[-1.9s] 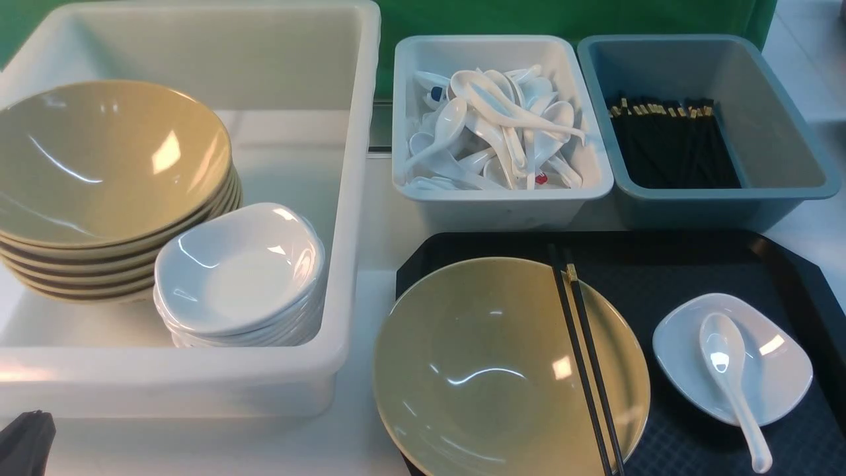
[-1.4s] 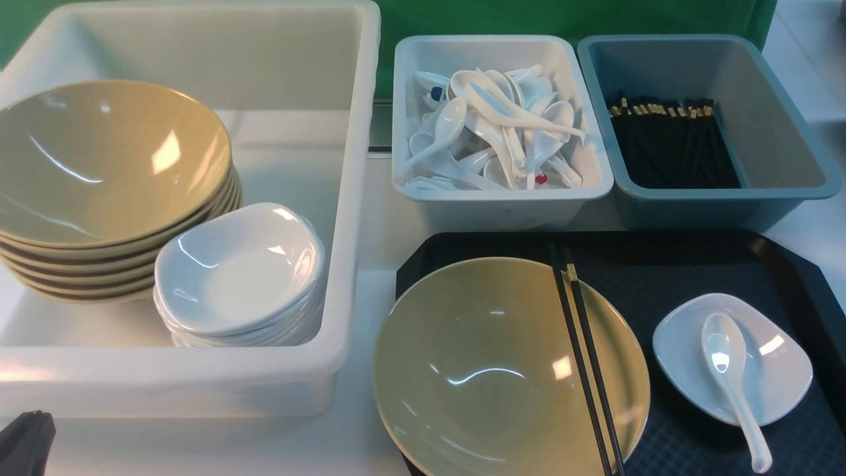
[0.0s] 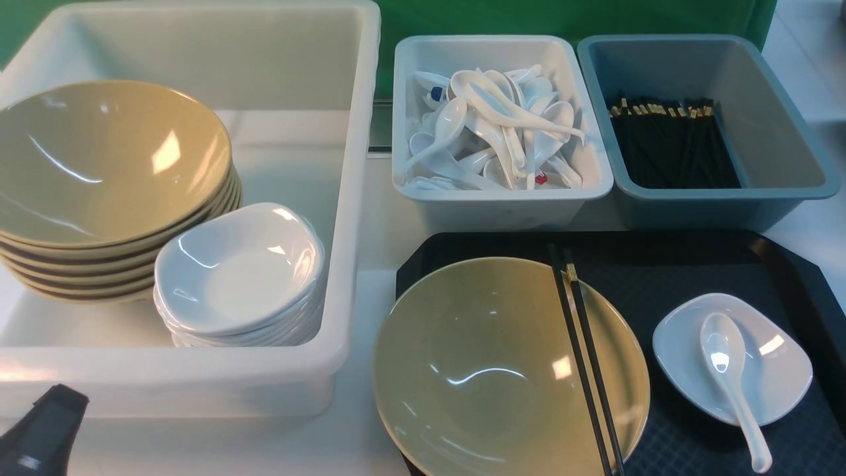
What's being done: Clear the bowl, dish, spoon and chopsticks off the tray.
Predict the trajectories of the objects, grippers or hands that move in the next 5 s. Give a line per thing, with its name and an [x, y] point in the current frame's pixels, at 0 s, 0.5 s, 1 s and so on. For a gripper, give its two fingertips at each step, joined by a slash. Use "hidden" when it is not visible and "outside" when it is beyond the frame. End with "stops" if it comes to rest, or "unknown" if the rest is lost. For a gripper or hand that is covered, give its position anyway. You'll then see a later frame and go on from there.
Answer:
black chopsticks: [588, 364] [588, 364] [588, 364] [588, 364] [588, 364] [588, 364] [601, 326] [650, 208] [698, 102] [683, 143] [683, 143]
robot's left gripper: [73, 404]/[73, 404] [72, 385]/[72, 385] outside [149, 335]/[149, 335] [257, 359]/[257, 359] [258, 360]/[258, 360] [243, 405]/[243, 405] [297, 321]/[297, 321] [427, 224]/[427, 224] [392, 255]/[392, 255] [499, 226]/[499, 226]
robot's right gripper: outside outside outside outside [633, 356]/[644, 346] [548, 367]/[607, 337] [571, 363]/[585, 355] [643, 96]/[656, 90] [690, 20]/[704, 20] [712, 57]/[778, 42] [745, 230]/[798, 218]

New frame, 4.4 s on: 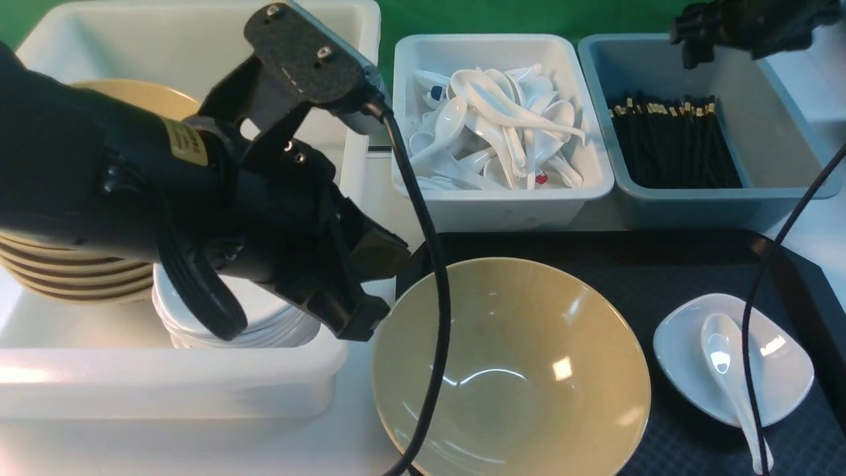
white soup spoon: [734, 382] [734, 382] [734, 382] [737, 365] [745, 323] [609, 56] [568, 76] [527, 97] [510, 106] stops
large tan bowl: [512, 374] [512, 374] [512, 374] [512, 374] [512, 374] [512, 374] [512, 374] [512, 374] [512, 374] [519, 349] [292, 201]
robot's left gripper: [396, 257]/[396, 257] [468, 253]/[468, 253] [505, 266]/[505, 266] [480, 352]/[480, 352] [438, 341]/[438, 341] [279, 394]/[279, 394] [290, 396]/[291, 397] [410, 276]/[417, 283] [421, 245]/[459, 282] [462, 296]/[466, 299] [184, 76]/[186, 76]
robot's right gripper: [689, 57]/[751, 50] [732, 144]/[787, 132] [728, 381]/[779, 374] [698, 387]/[745, 383] [708, 328]/[743, 321] [566, 25]/[597, 28] [514, 6]/[564, 9] outside [752, 132]/[768, 120] [763, 144]/[780, 130] [630, 116]/[640, 102]

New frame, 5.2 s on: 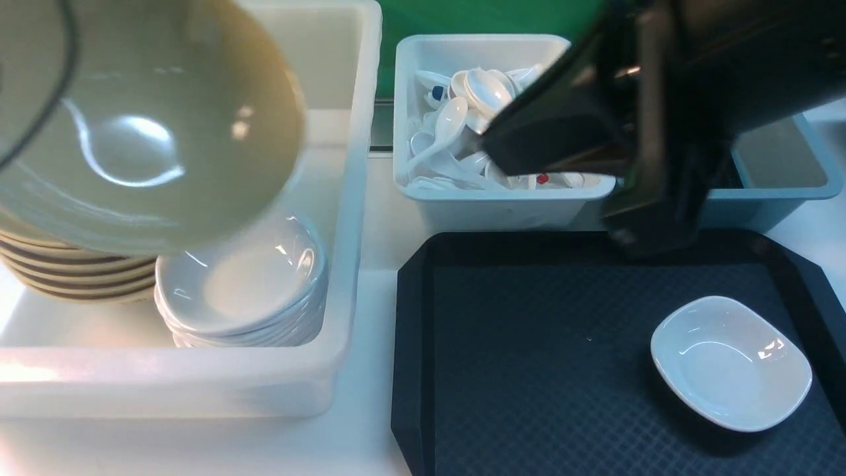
large tan bowl: [136, 114] [109, 141] [94, 156] stops
small white dish: [730, 364] [730, 364] [730, 364] [730, 364] [730, 364] [732, 372] [685, 387] [410, 283] [232, 228] [220, 235] [224, 239]
robot's left gripper: outside outside outside [133, 26]/[193, 28] [589, 269]/[632, 300] [656, 314]/[696, 343] [680, 339]/[681, 340] [403, 139]/[404, 140] [149, 199]/[150, 199] [156, 233]/[207, 244] [125, 214]/[192, 233]
robot's right gripper: [494, 153]/[498, 143] [495, 166]/[498, 156] [498, 165]/[501, 153] [626, 120]/[633, 109] outside outside outside [644, 270]/[651, 257] [492, 327]/[498, 313] [497, 334]/[502, 319] [509, 349]/[515, 333]

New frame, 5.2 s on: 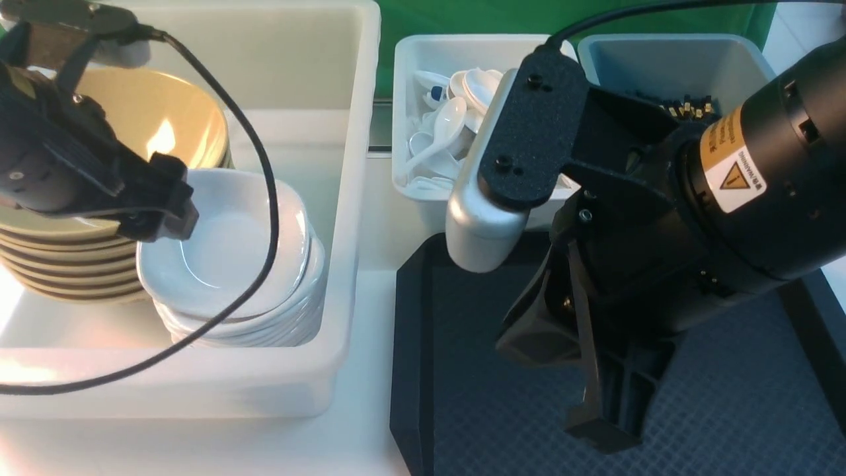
small white dish: [223, 243] [223, 243] [225, 247] [225, 246] [232, 264] stops
robot's left gripper: [115, 207]/[183, 224] [93, 127]/[145, 141] [192, 182]/[192, 182] [155, 161]/[155, 161] [196, 189]/[196, 189] [82, 213]/[82, 213] [11, 332]/[11, 332] stops
robot's right gripper: [512, 352]/[518, 335] [512, 351]/[518, 333] [523, 363]/[529, 342] [527, 358]/[533, 336] [531, 354]/[538, 331] [541, 343]/[549, 320] [695, 258]/[706, 235] [732, 266]/[741, 247] [756, 278]/[760, 270] outside outside

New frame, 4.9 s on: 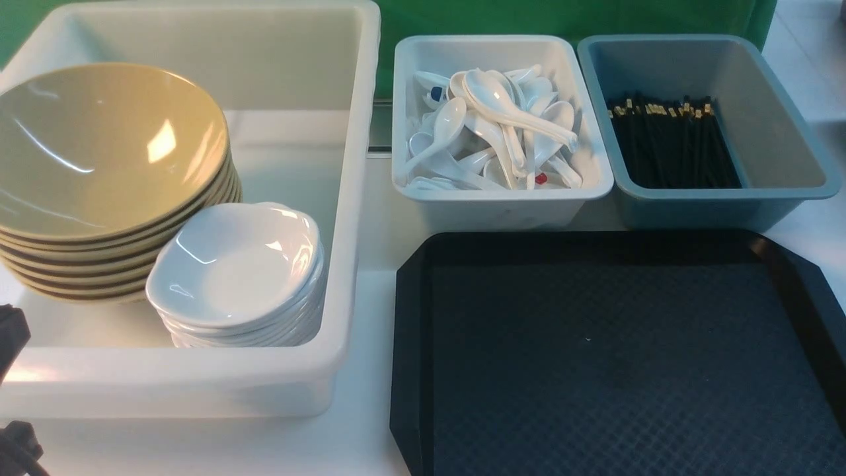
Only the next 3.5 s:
robot's left gripper: [12, 325]/[12, 325] [12, 325]/[12, 325] outside outside outside [27, 372]/[27, 372] [36, 429]/[36, 429] [37, 428]/[37, 428]

